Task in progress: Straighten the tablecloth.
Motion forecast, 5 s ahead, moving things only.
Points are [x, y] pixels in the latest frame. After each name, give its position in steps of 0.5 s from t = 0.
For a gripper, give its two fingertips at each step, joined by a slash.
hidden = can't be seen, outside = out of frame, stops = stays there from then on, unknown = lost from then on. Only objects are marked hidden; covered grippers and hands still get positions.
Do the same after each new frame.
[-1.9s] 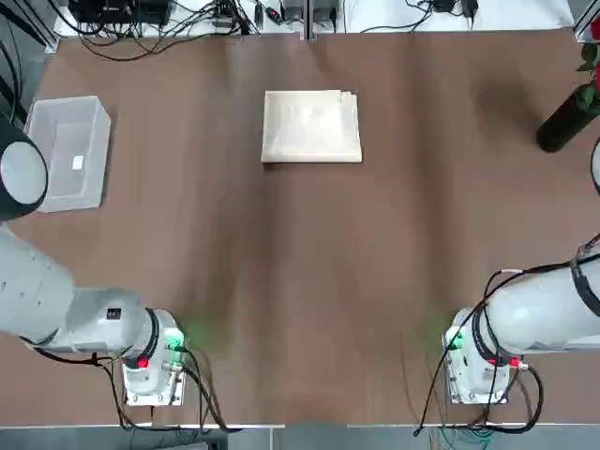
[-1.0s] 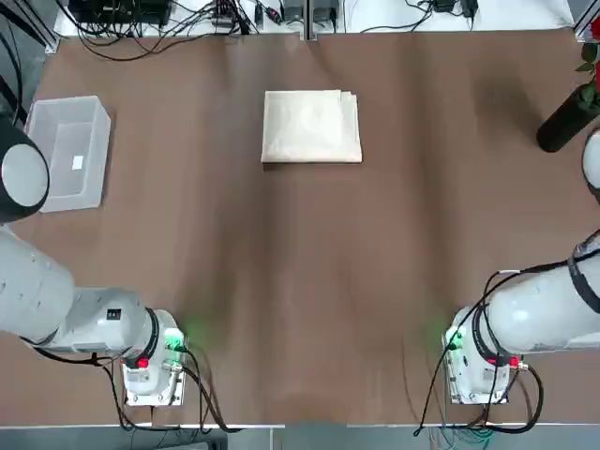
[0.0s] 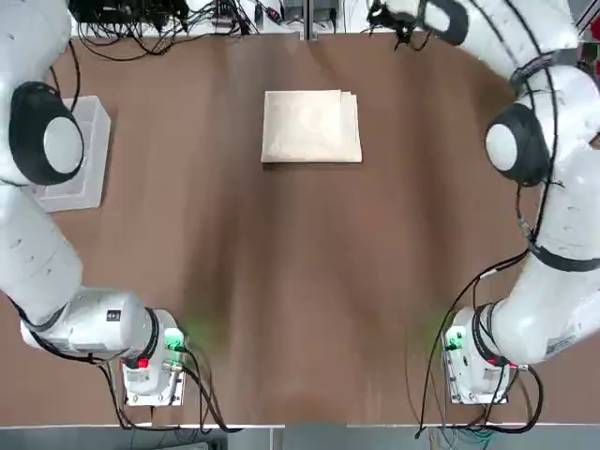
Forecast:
left gripper: [160, 30]/[186, 22] [187, 38]/[212, 33] [203, 46]/[227, 42] [220, 58]/[243, 54] [228, 69]/[250, 66] [236, 81]/[258, 78] [243, 89]/[265, 87] [251, 96]/[273, 94] [258, 103]/[280, 101] [261, 102]/[282, 100] [266, 104]/[282, 102]
right gripper: [369, 35]/[395, 50] [355, 66]/[376, 80] [349, 86]/[364, 96] [344, 92]/[356, 101] [343, 94]/[353, 101] stops

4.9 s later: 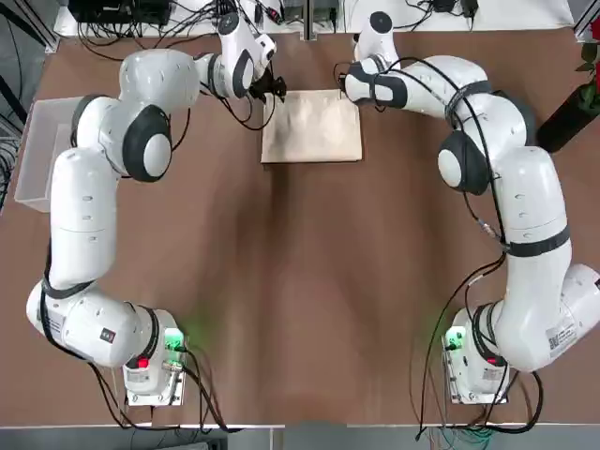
cream tablecloth: [311, 127] [311, 127] [312, 128] [312, 129] [313, 130] [315, 131] [319, 142] [320, 157] [318, 165] stops
left gripper: [264, 104]/[283, 102] [270, 104]/[278, 104] [271, 107]/[275, 107] [271, 112]/[275, 112] [277, 121]/[281, 121] [284, 141]/[287, 141] [286, 167]/[290, 167] [284, 184]/[293, 187] [268, 161]/[289, 168] [252, 126]/[278, 131] outside
right gripper: [341, 96]/[351, 101] [341, 96]/[351, 101] [341, 96]/[351, 101] [341, 96]/[351, 101] [342, 95]/[351, 100] [343, 94]/[352, 99] [343, 94]/[352, 99] [343, 94]/[352, 99] [343, 93]/[352, 98] [344, 86]/[356, 92] [346, 73]/[367, 81]

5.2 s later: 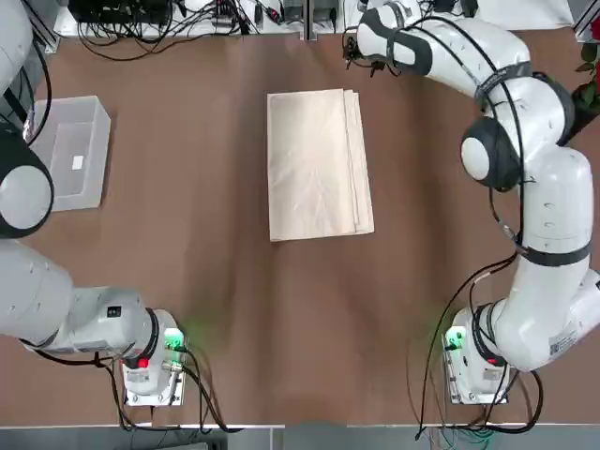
cream tablecloth: [318, 165] [318, 165] [318, 165] [318, 165] [318, 165] [318, 165] [318, 165] [317, 165] [317, 165] [326, 160] [341, 152]
right gripper: [347, 68]/[371, 77] [353, 75]/[378, 83] [355, 92]/[375, 106] [356, 117]/[372, 132] [353, 131]/[368, 144] [353, 137]/[368, 150] [351, 141]/[364, 153] [348, 146]/[357, 153] [345, 150]/[350, 153] [353, 148]/[357, 149] [369, 140]/[372, 142]

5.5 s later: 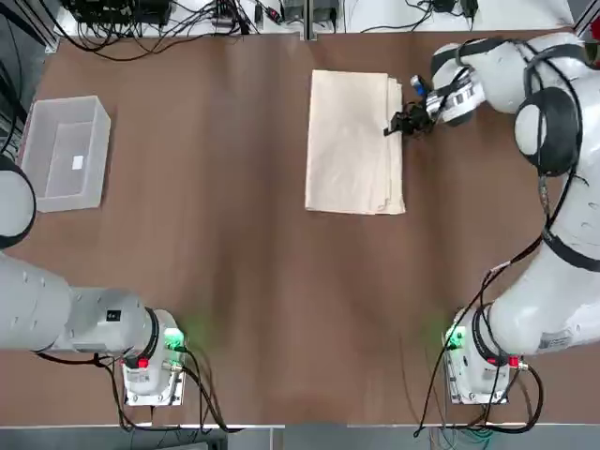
cream tablecloth: [355, 143] [382, 145] [394, 145] stops
right gripper: [384, 133]/[387, 135] [409, 131]/[412, 132] [421, 131]/[423, 133] [423, 131]/[425, 134] [424, 124]/[428, 128] [428, 115]/[435, 120] [429, 114]/[440, 119] [426, 125]/[439, 133] [424, 129]/[436, 139] [420, 132]/[432, 142] [417, 133]/[428, 143]

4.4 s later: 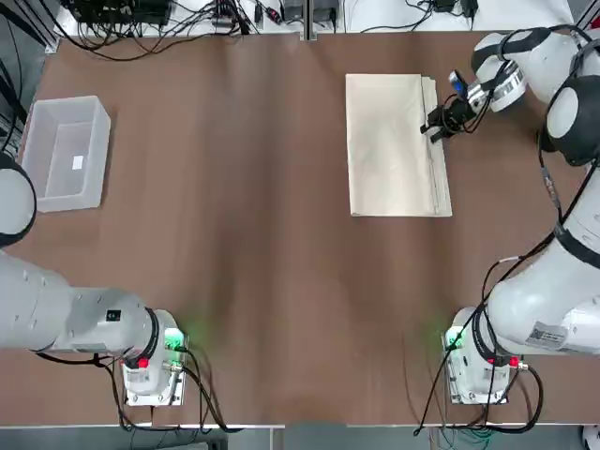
cream tablecloth: [397, 146] [397, 146] [397, 146] [397, 146] [396, 146] [396, 146] [396, 146] [396, 146] [396, 144] [391, 141] [378, 141]
right gripper: [421, 131]/[432, 142] [418, 133]/[429, 142] [418, 132]/[428, 142] [420, 131]/[429, 142] [419, 130]/[428, 140] [417, 131]/[425, 140] [415, 137]/[419, 140] [413, 133]/[416, 135] [401, 116]/[403, 119] [371, 101]/[373, 104] [326, 97]/[328, 100]

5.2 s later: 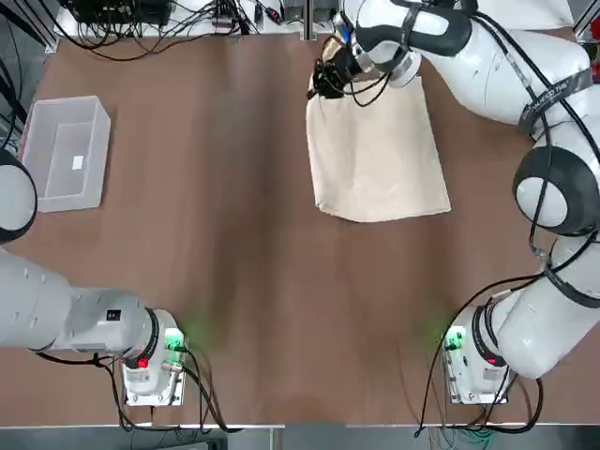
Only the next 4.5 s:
cream tablecloth: [373, 141] [364, 143] [352, 146] [336, 155] stops
right gripper: [307, 96]/[310, 98] [298, 103]/[301, 106] [275, 105]/[281, 112] [265, 91]/[286, 112] [284, 71]/[304, 92] [347, 52]/[368, 64] [426, 36]/[453, 35] [471, 21]/[500, 18] [493, 8]/[521, 10] [506, 0]/[533, 5]

